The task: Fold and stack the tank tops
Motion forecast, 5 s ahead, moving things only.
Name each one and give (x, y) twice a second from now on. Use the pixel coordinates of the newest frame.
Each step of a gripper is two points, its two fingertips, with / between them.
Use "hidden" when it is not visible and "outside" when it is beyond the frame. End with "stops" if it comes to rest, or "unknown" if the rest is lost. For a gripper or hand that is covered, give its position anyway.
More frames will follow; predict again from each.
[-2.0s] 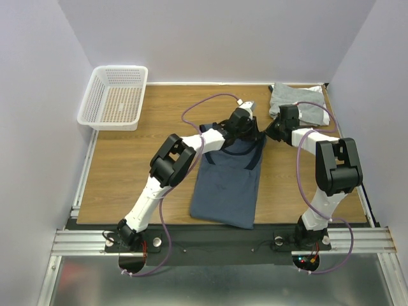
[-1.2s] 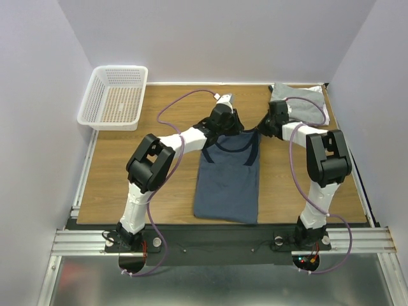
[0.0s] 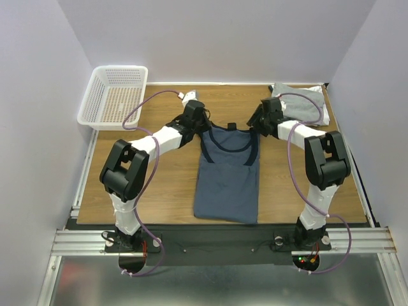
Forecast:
robot's left gripper: (206, 124)/(210, 123) (183, 121)/(187, 119) (178, 129)/(182, 127) (170, 120)/(174, 117) (170, 120)/(173, 117) (170, 122)/(173, 119) (173, 125)/(175, 123) (197, 150)/(197, 150) (211, 173)/(211, 173) (210, 177)/(210, 177) (210, 177)/(210, 177)
robot's right gripper: (248, 123)/(256, 129) (223, 115)/(233, 118) (203, 126)/(211, 126) (190, 127)/(198, 125) (193, 126)/(201, 124) (194, 128)/(199, 126) (197, 127)/(197, 127) (209, 120)/(209, 120) (213, 125)/(213, 125) (217, 119)/(217, 119) (218, 118)/(220, 119)

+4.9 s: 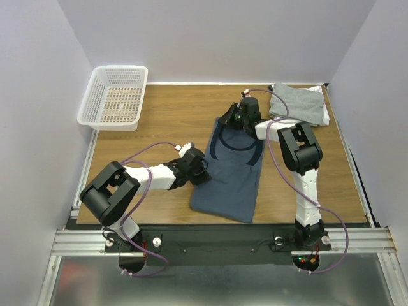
dark blue tank top: (230, 171) (230, 171) (230, 171) (230, 171) (230, 171) (230, 171) (230, 171) (230, 171) (230, 171) (229, 169) (224, 179)
robot's left gripper: (210, 177)/(210, 177) (210, 177)/(210, 177) (209, 177)/(209, 177) (205, 163)/(211, 160) (181, 193)/(192, 188) (184, 206)/(194, 201) (186, 209)/(194, 206) (189, 208)/(196, 205) (194, 206)/(194, 206) (193, 201)/(193, 201) (178, 200)/(178, 200)
robot's right gripper: (219, 120)/(219, 120) (219, 117)/(221, 118) (224, 114)/(229, 116) (235, 138)/(244, 140) (245, 195)/(253, 196) (251, 217)/(261, 221) (250, 221)/(259, 225) (246, 217)/(253, 221) (247, 218)/(249, 220) (242, 211)/(242, 211) (217, 226)/(217, 226)

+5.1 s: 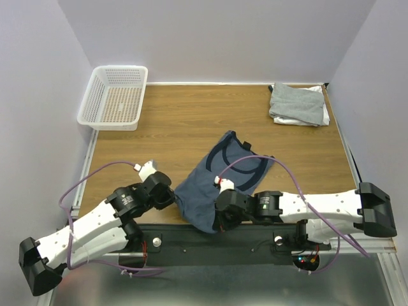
dark blue tank top: (222, 182) (219, 176) (226, 166) (227, 160) (209, 163) (190, 166) (191, 163) (200, 160) (211, 161) stops
robot's left gripper: (176, 197)/(176, 197) (175, 162)/(175, 162) (199, 139)/(199, 139) (223, 131)/(223, 131) (192, 134)/(192, 134) (147, 147)/(147, 147) (162, 127)/(162, 127) (206, 124)/(206, 124) (220, 130)/(225, 128) (200, 122)/(204, 120) (198, 159)/(198, 159)
robot's right gripper: (214, 226)/(214, 226) (201, 215)/(201, 215) (215, 186)/(215, 186) (232, 182)/(232, 182) (210, 188)/(210, 188) (169, 200)/(169, 200) (171, 187)/(171, 187) (209, 178)/(209, 178) (226, 189)/(235, 191) (220, 168)/(231, 170) (222, 142)/(229, 144)

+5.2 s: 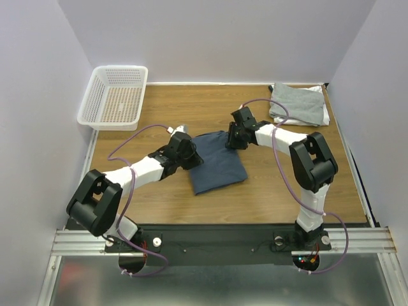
dark blue tank top: (214, 161) (216, 160) (216, 160) (217, 160) (217, 158) (215, 156) (214, 154) (214, 146) (216, 141) stops
robot's left gripper: (202, 161)/(202, 161) (202, 170)/(202, 170) (202, 170)/(202, 170) (202, 170)/(202, 170) (203, 167)/(203, 167) (204, 128)/(205, 128) (202, 138)/(202, 138) (201, 154)/(201, 154) (209, 152)/(210, 151) (221, 162)/(221, 162) (222, 166)/(222, 166)
robot's right gripper: (227, 146)/(233, 147) (230, 142)/(236, 144) (231, 137)/(240, 139) (228, 134)/(234, 135) (220, 131)/(229, 132) (237, 137)/(242, 138) (241, 171)/(245, 172) (227, 120)/(234, 123) (244, 121)/(259, 128) (229, 152)/(241, 159) (225, 145)/(234, 153)

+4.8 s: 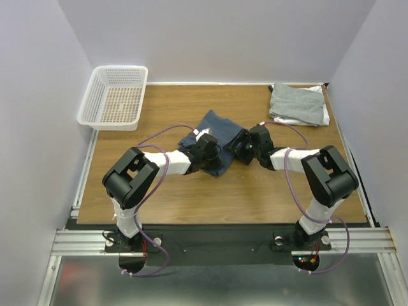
dark blue tank top: (214, 142) (213, 142) (212, 142) (222, 142) (244, 127) (256, 107) (265, 93) (276, 90) (286, 99) (291, 102) (293, 103)
robot's left gripper: (222, 165)/(222, 165) (223, 166)/(223, 166) (224, 166)/(224, 166) (220, 132)/(220, 132) (196, 126)/(196, 126) (191, 128)/(191, 128) (192, 133)/(192, 133) (193, 134)/(193, 134) (194, 137)/(194, 137) (194, 138)/(194, 138) (189, 133)/(190, 133)
robot's right gripper: (225, 148)/(234, 156) (228, 142)/(237, 150) (233, 141)/(236, 143) (245, 137)/(245, 137) (262, 111)/(262, 111) (270, 91)/(270, 90) (276, 73)/(277, 73) (288, 70)/(288, 70) (309, 90)/(309, 90) (312, 100)/(330, 100) (296, 90)/(316, 97)

